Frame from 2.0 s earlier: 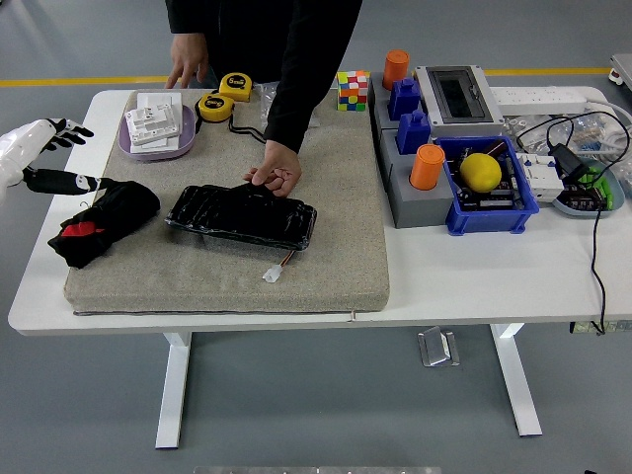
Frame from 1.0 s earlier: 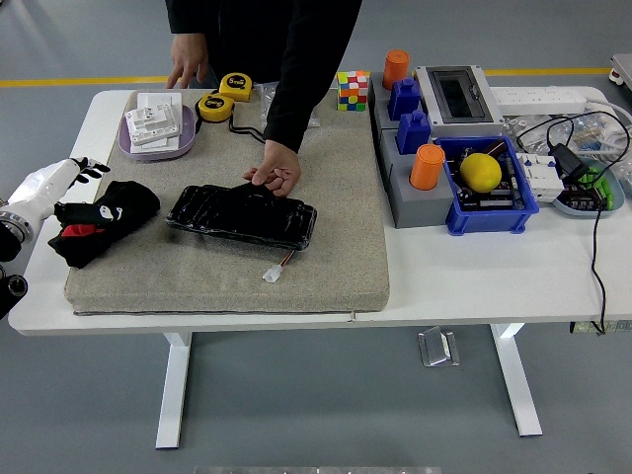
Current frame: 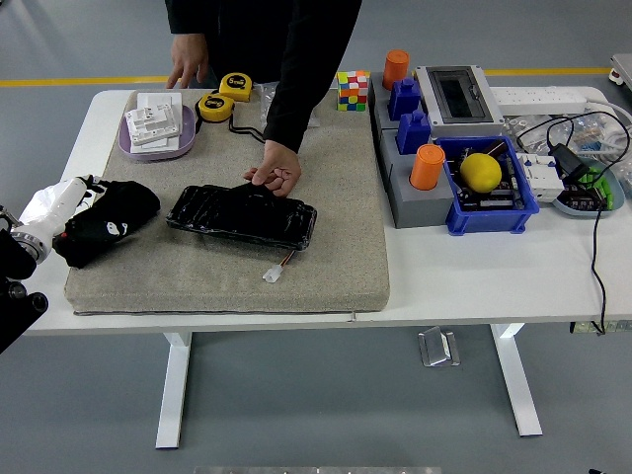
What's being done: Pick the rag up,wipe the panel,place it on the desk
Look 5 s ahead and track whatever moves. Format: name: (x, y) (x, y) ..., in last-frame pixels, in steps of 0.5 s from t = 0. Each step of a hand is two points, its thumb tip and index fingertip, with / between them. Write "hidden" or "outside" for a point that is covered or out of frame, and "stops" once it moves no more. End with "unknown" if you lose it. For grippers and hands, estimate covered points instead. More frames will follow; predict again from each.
black rag with red patch: (104, 222) (104, 222) (106, 225) (108, 228) (109, 229) (107, 226) (120, 204) (145, 191) (173, 207) (209, 216) (243, 225)
left robot hand: (132, 228)/(109, 188) (129, 232)/(109, 190) (125, 241)/(104, 196) (123, 236)/(105, 199) (124, 236)/(106, 199) (123, 231)/(103, 195) (135, 210)/(116, 171) (161, 197)/(141, 157) (188, 214)/(171, 172) (225, 224)/(211, 179) (258, 234)/(248, 188)

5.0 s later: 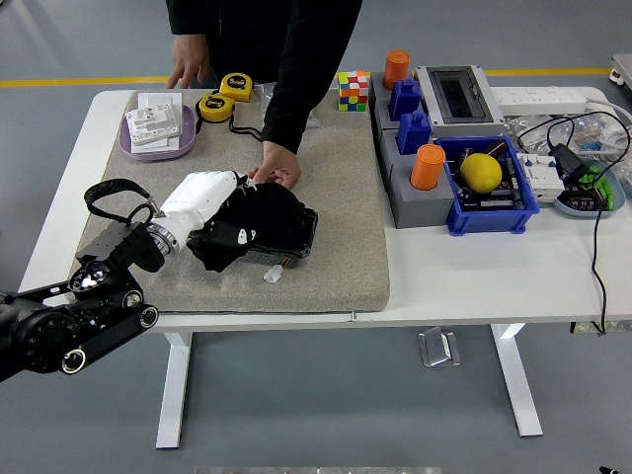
black rag with red patch: (245, 225) (262, 229) (270, 230) (248, 222) (220, 215) (189, 208) (161, 201) (157, 198) (188, 206) (221, 213) (250, 222)
left robot hand: (260, 235)/(251, 189) (277, 241)/(270, 192) (285, 242)/(280, 193) (263, 233)/(257, 186) (234, 225)/(225, 180) (204, 217)/(192, 173) (176, 209)/(162, 167) (172, 206)/(157, 163) (202, 215)/(190, 171) (235, 224)/(226, 179) (265, 233)/(260, 187)

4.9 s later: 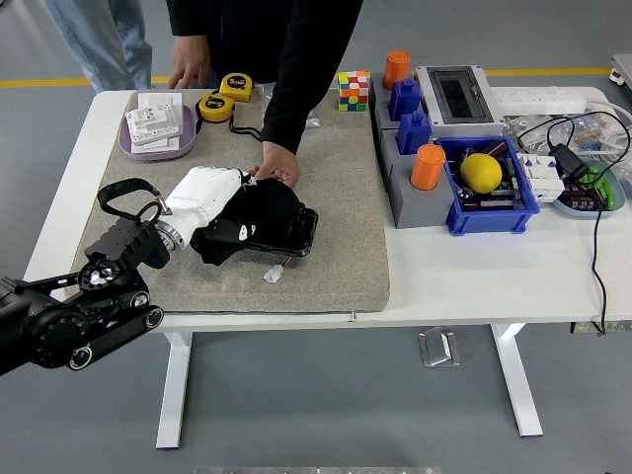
black rag with red patch: (244, 219) (268, 228) (275, 229) (260, 223) (230, 213) (192, 199) (168, 188) (160, 191) (176, 197) (207, 206) (242, 216)
left robot hand: (259, 230)/(253, 185) (282, 240)/(278, 193) (290, 241)/(287, 194) (274, 233)/(270, 188) (245, 224)/(237, 178) (207, 208)/(199, 163) (183, 197)/(172, 153) (175, 199)/(162, 156) (190, 206)/(180, 162) (221, 216)/(212, 171) (256, 227)/(251, 182)

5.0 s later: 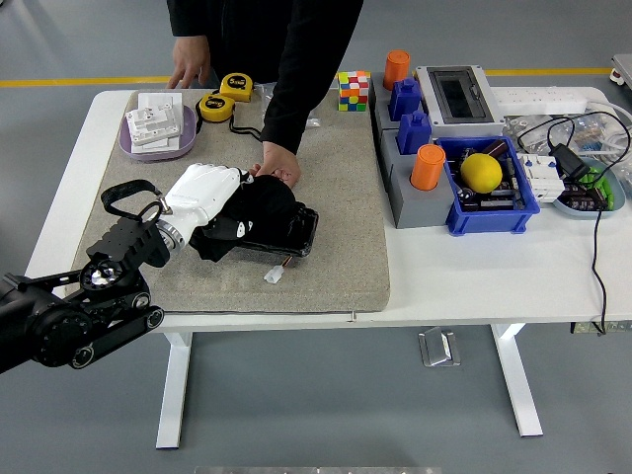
black rag with red patch: (242, 216) (270, 226) (265, 223) (239, 214) (216, 206) (193, 201) (163, 198) (137, 194) (120, 201) (115, 219) (107, 227)
left robot hand: (256, 227)/(251, 182) (283, 237)/(280, 192) (278, 234)/(275, 189) (253, 224)/(246, 179) (230, 215)/(221, 172) (206, 210)/(196, 167) (177, 205)/(164, 163) (151, 201)/(135, 160) (135, 207)/(117, 167) (131, 225)/(113, 186) (123, 232)/(105, 196)

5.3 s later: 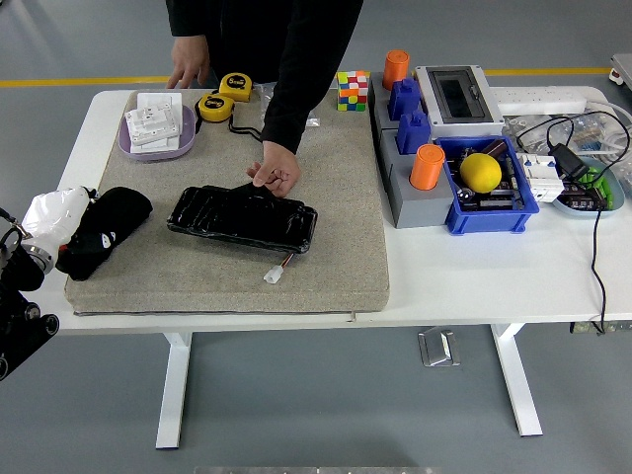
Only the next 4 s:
left robot hand: (118, 237)/(100, 201) (129, 233)/(106, 192) (138, 224)/(116, 184) (155, 189)/(122, 159) (148, 117)/(113, 89) (124, 114)/(92, 87) (103, 118)/(71, 90) (97, 121)/(64, 90) (97, 126)/(64, 95)

